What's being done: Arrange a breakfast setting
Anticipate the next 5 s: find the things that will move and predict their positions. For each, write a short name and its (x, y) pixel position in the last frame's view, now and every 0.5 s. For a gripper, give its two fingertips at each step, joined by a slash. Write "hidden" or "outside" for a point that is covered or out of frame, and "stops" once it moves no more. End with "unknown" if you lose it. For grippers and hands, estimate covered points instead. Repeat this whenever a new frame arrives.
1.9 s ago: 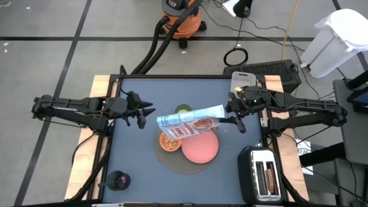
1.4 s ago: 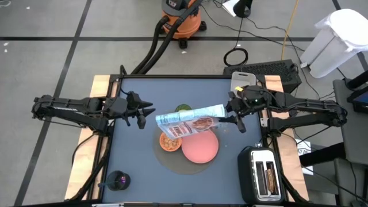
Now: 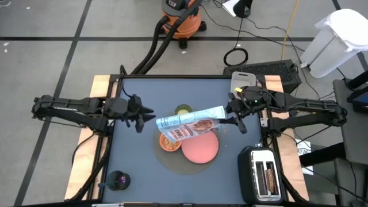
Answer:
blue cereal box: (191, 123) (190, 120) (192, 116) (198, 103) (206, 92) (214, 80) (217, 75) (217, 76) (213, 78) (197, 83) (184, 88)
robot's left gripper: (154, 112)/(156, 116) (150, 121)/(151, 126) (149, 124)/(151, 129) (150, 123)/(151, 128) (157, 117)/(157, 122) (158, 107)/(158, 114) (152, 98)/(151, 106) (161, 90)/(162, 109) (176, 90)/(179, 109) (181, 89)/(185, 108) (181, 89)/(185, 108)
robot's right gripper: (219, 122)/(218, 116) (218, 120)/(216, 114) (221, 116)/(220, 110) (229, 109)/(227, 102) (238, 101)/(236, 93) (245, 96)/(244, 87) (246, 95)/(244, 87) (246, 95)/(244, 87) (242, 96)/(241, 88) (228, 98)/(226, 90) (215, 100)/(214, 93)

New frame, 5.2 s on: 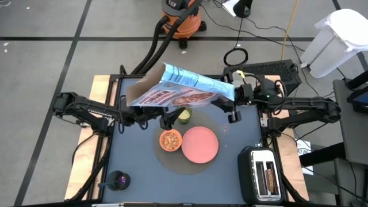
blue cereal box: (179, 89) (178, 90) (178, 87) (178, 85) (180, 82) (183, 79) (192, 82) (195, 82) (185, 70) (175, 58) (163, 56)
robot's left gripper: (181, 89)/(185, 108) (181, 89)/(184, 107) (181, 91)/(184, 104) (182, 93)/(183, 101) (182, 94)/(183, 101) (182, 94)/(183, 101) (182, 94)/(183, 101) (182, 95)/(183, 99) (180, 92)/(181, 95) (163, 74)/(166, 77) (153, 69)/(156, 71)
robot's right gripper: (213, 101)/(211, 93) (211, 101)/(210, 94) (211, 101)/(209, 94) (211, 101)/(209, 94) (212, 103)/(210, 93) (218, 106)/(215, 91) (219, 103)/(217, 89) (219, 103)/(217, 89) (220, 103)/(219, 90) (225, 101)/(224, 88) (225, 102)/(224, 88)

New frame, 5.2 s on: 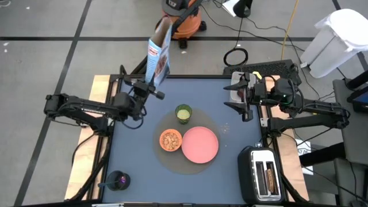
blue cereal box: (159, 55) (151, 65) (147, 71) (150, 75) (148, 76) stops
robot's left gripper: (152, 71)/(155, 73) (146, 78)/(149, 79) (141, 83)/(144, 84) (145, 89)/(148, 90) (145, 91)/(147, 92) (145, 93)/(147, 94) (145, 93)/(148, 94) (143, 92)/(150, 95) (142, 92)/(151, 96) (143, 91)/(151, 95) (143, 87)/(152, 91)

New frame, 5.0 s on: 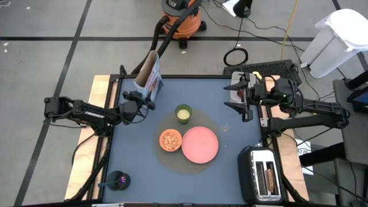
robot's left gripper: (143, 87)/(152, 91) (142, 83)/(151, 86) (140, 80)/(150, 83) (139, 79)/(148, 82) (135, 77)/(144, 81) (132, 76)/(140, 80) (128, 74)/(136, 78) (138, 77)/(144, 86) (151, 90)/(156, 100) (157, 99)/(161, 110) (158, 103)/(161, 114)
robot's right gripper: (225, 102)/(224, 88) (225, 102)/(224, 88) (225, 102)/(224, 88) (225, 102)/(224, 88) (225, 102)/(224, 88) (225, 102)/(224, 88) (225, 102)/(224, 88) (227, 104)/(225, 93) (234, 111)/(230, 101) (229, 118)/(227, 111) (237, 145)/(240, 142)

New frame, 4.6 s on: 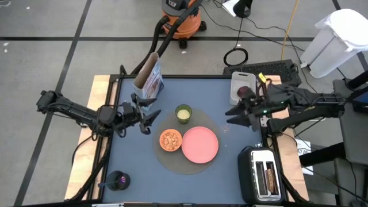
slice of toast: (270, 180) (270, 180) (270, 180) (270, 180) (270, 180) (270, 180) (270, 180) (271, 180) (272, 181) (275, 179) (274, 171)
robot's right gripper: (227, 121)/(226, 115) (241, 151)/(246, 148) (260, 164)/(269, 162) (271, 173)/(280, 170) (268, 177)/(277, 174) (270, 181)/(278, 177) (268, 183)/(277, 179) (270, 182)/(275, 180) (273, 181)/(274, 180) (278, 178)/(280, 177) (285, 170)/(287, 169)

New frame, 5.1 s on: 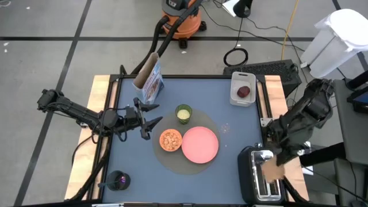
slice of toast: (273, 170) (243, 151) (218, 147) (206, 140) (203, 141) (201, 143) stops
robot's right gripper: (279, 167)/(281, 167) (250, 149)/(251, 149) (223, 148)/(223, 148) (214, 139)/(214, 139) (208, 140)/(209, 139) (205, 142)/(206, 141) (205, 145)/(206, 144) (205, 144)/(205, 143) (205, 145)/(206, 142) (205, 146)/(206, 142) (206, 144)/(207, 139)

